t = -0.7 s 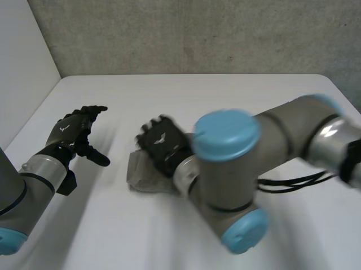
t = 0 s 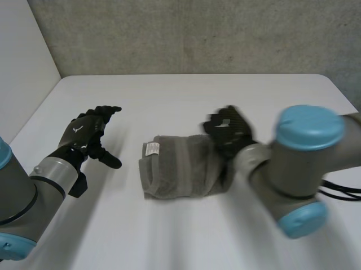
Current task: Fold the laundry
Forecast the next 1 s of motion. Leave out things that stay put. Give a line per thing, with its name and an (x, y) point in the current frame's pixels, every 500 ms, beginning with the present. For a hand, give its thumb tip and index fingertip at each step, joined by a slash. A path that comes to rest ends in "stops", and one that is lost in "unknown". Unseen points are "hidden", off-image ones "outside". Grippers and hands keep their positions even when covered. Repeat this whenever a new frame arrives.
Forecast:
gray towel: (184, 166) (171, 163) (177, 167)
left hand: (120, 165)/(121, 109) (124, 157)/(125, 98) (160, 178)/(162, 128)
right hand: (218, 153)/(204, 125) (155, 149)/(143, 133) (202, 190)/(186, 146)

